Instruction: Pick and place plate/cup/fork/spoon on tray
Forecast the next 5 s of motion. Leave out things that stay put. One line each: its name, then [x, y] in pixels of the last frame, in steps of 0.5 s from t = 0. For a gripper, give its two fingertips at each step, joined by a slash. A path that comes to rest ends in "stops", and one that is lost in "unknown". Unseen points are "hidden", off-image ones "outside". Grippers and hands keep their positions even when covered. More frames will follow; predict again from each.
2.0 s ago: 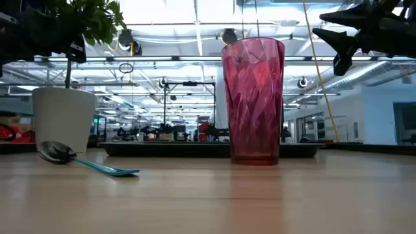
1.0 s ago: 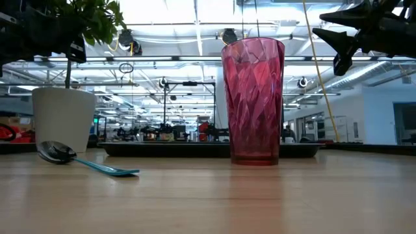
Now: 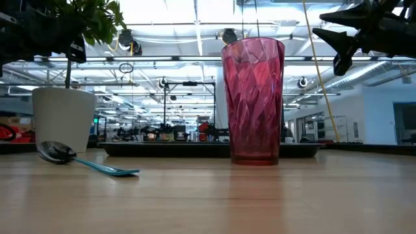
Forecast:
pink translucent cup: [254, 101] [254, 101] [254, 101] [254, 101] [254, 101] [254, 101] [254, 101] [253, 99] [252, 96] [251, 92] [253, 98]
robot's left gripper: [82, 21]/[81, 21] [82, 20]/[81, 20] [86, 13]/[85, 12] [100, 27]/[99, 26] [135, 40]/[135, 40] [144, 69]/[143, 69] [146, 77]/[146, 77] [147, 78]/[146, 78] [143, 82]/[143, 82] [145, 80]/[145, 80] [148, 77]/[148, 77]
robot's right gripper: [317, 26]/[312, 36] [314, 33]/[311, 43] outside/[295, 8] [255, 21]/[252, 27] [269, 37]/[265, 44] [265, 52]/[263, 59] [259, 55]/[258, 62] [265, 59]/[262, 68] [268, 85]/[268, 85] [251, 54]/[251, 54] [263, 85]/[263, 85]

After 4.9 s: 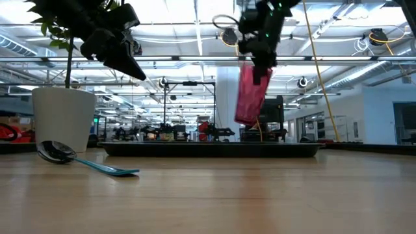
pink translucent cup: [252, 95] [254, 111] [254, 122] stops
robot's left gripper: [146, 78]/[146, 79] [150, 74]/[150, 74] [149, 75]/[149, 75] [139, 85]/[139, 85] [138, 87]/[138, 87] [138, 87]/[138, 87] [148, 76]/[148, 76] [155, 67]/[155, 67] stops
robot's right gripper: [257, 82]/[257, 82] [261, 97]/[261, 97] [264, 110]/[264, 110] [262, 111]/[264, 111] [258, 103]/[263, 104] [272, 69]/[276, 72] [307, 46]/[308, 54] [353, 84]/[349, 96] [394, 87]/[387, 106] outside outside

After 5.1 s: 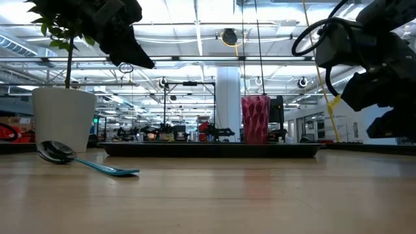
green plate: hidden hidden hidden hidden [379, 138] [321, 131] [287, 135] [288, 153] [304, 160] [307, 162] [309, 163]
robot's left gripper: [154, 66]/[154, 66] [154, 65]/[154, 65] [153, 66]/[153, 66] [153, 66]/[153, 66] [153, 67]/[153, 67] [151, 68]/[151, 68] [152, 66]/[152, 66] [151, 65]/[151, 65] [151, 65]/[151, 64] [158, 54]/[158, 54] [169, 34]/[166, 16]
robot's right gripper: outside outside outside outside [318, 94]/[318, 94] [290, 87]/[290, 87] [274, 77]/[274, 77] [273, 69]/[273, 69] [288, 46]/[288, 47] [305, 78]/[305, 78] [337, 92]/[344, 107]

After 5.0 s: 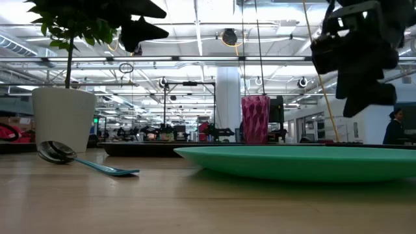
green plate: [309, 163] [309, 163] [309, 163] [296, 164] [242, 116] [215, 100] [211, 112] [216, 131] [215, 138] [212, 141] [210, 144]
black tray: [211, 150] [211, 150] [211, 150] [211, 150] [211, 150] [211, 150] [211, 150] [211, 150] [209, 150] [205, 150] [202, 150]
robot's left gripper: [169, 34]/[166, 16] [164, 45]/[161, 25] [164, 46]/[160, 26] [163, 48]/[159, 28] [162, 49]/[158, 30] [162, 49]/[158, 30] [163, 47]/[157, 33] [162, 52]/[156, 42] [165, 50]/[161, 41] [166, 48]/[162, 38] [169, 42]/[167, 28]
robot's right gripper: [337, 92]/[344, 107] [350, 118]/[361, 134] [367, 137]/[379, 153] [358, 152]/[366, 165] [320, 123]/[320, 123] [272, 94]/[272, 94] [261, 106]/[261, 106] [261, 121]/[261, 121] [261, 132]/[261, 132] [256, 126]/[263, 134] [254, 118]/[261, 133]

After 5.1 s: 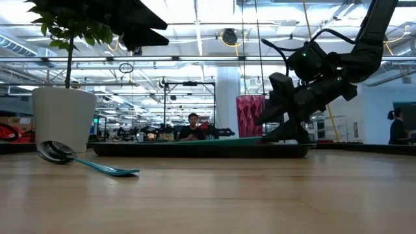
robot's left gripper: [169, 42]/[167, 27] [168, 44]/[168, 28] [169, 43]/[171, 29] [169, 46]/[171, 34] [173, 35]/[176, 25] [172, 39]/[176, 31] [172, 40]/[176, 31] stops
robot's right gripper: [256, 121]/[263, 135] [262, 122]/[266, 130] [266, 82]/[268, 86] [252, 67]/[253, 68] [247, 85]/[249, 84] [250, 100]/[252, 99] [261, 101]/[262, 100] [261, 101]/[261, 99] [250, 68]/[253, 68] [233, 90]/[238, 91] [237, 112]/[241, 112]

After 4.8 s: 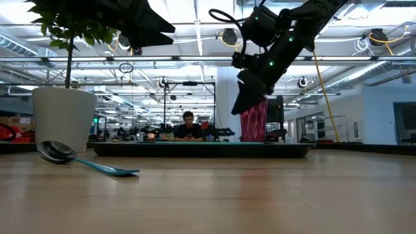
green plate: [208, 146] [208, 146] [208, 146] [211, 146] [214, 146] stops
robot's left gripper: [173, 42]/[175, 31] [172, 44]/[173, 34] [172, 43]/[173, 34] [172, 44]/[173, 35] [171, 46]/[172, 37] [171, 46]/[172, 37] [171, 46]/[172, 36] [172, 44]/[173, 34] [169, 19]/[171, 9] [167, 26]/[169, 15] [167, 25]/[169, 14]
robot's right gripper: [235, 110]/[240, 109] [240, 120]/[243, 120] [239, 138]/[241, 137] [242, 145]/[245, 142] [250, 147]/[253, 143] [250, 145]/[253, 141] [246, 131]/[249, 128] [278, 104]/[275, 104] [293, 127]/[287, 122] [299, 142]/[293, 137] [304, 153]/[299, 148]

